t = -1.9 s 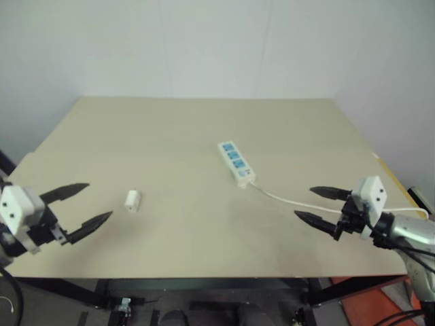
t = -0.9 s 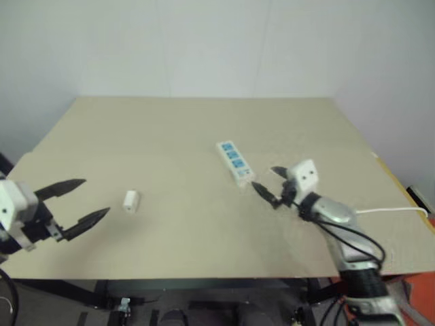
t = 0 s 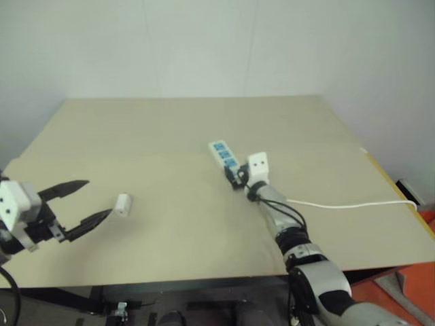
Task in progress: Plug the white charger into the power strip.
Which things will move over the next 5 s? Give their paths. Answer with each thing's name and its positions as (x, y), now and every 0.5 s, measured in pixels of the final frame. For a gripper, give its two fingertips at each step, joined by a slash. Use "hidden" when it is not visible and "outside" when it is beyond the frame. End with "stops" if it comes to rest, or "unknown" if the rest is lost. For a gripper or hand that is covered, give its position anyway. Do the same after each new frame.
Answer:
white power strip with blue sockets: (228, 163) (225, 163) (222, 164) (210, 172) (201, 202) (196, 219) (197, 218) (201, 217) (205, 217) stops
left gripper: (90, 181)/(113, 209) (91, 180)/(114, 208) (93, 179)/(116, 207) (99, 167)/(120, 197) (105, 157)/(122, 187) (110, 142)/(128, 166) (132, 139)/(135, 167) (147, 170)/(121, 189) (143, 188)/(113, 196) (144, 195)/(114, 199) (147, 199)/(116, 200)
right gripper: (246, 162)/(225, 166) (241, 165)/(221, 169) (237, 168)/(217, 173) (230, 171)/(214, 187) (222, 193)/(213, 217) (216, 206)/(211, 233) (217, 206)/(211, 231) (221, 205)/(216, 230) (224, 206)/(219, 231) stops

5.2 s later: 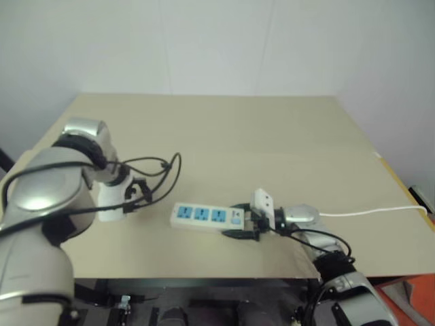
white charger: (130, 200) (130, 200) hidden hidden hidden (173, 147) (190, 194) (202, 197) (204, 196) (213, 205) (216, 211)
left gripper: (148, 200)/(117, 200) (137, 200)/(123, 200) (142, 179)/(130, 185) (150, 147)/(151, 152) (160, 125)/(171, 128) (171, 137)/(181, 144) (193, 181)/(197, 197) (206, 184)/(208, 200) (208, 183)/(210, 199) (217, 193)/(219, 208) (220, 200)/(222, 214)

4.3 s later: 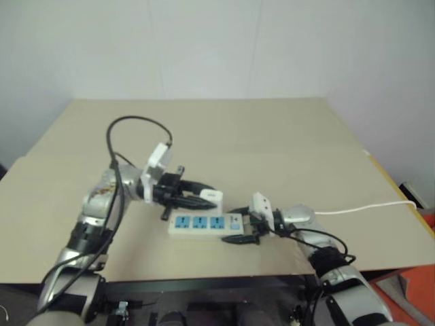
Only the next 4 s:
white charger: (211, 202) (215, 209) (218, 215) (219, 219) (219, 220) (219, 221) (216, 222) stops
left gripper: (216, 190)/(217, 206) (219, 197)/(221, 212) (221, 204)/(224, 218) (222, 208)/(225, 222) (222, 210)/(224, 223) (223, 211)/(225, 224) (220, 213)/(222, 226) (213, 214)/(217, 232) (203, 201)/(206, 229)

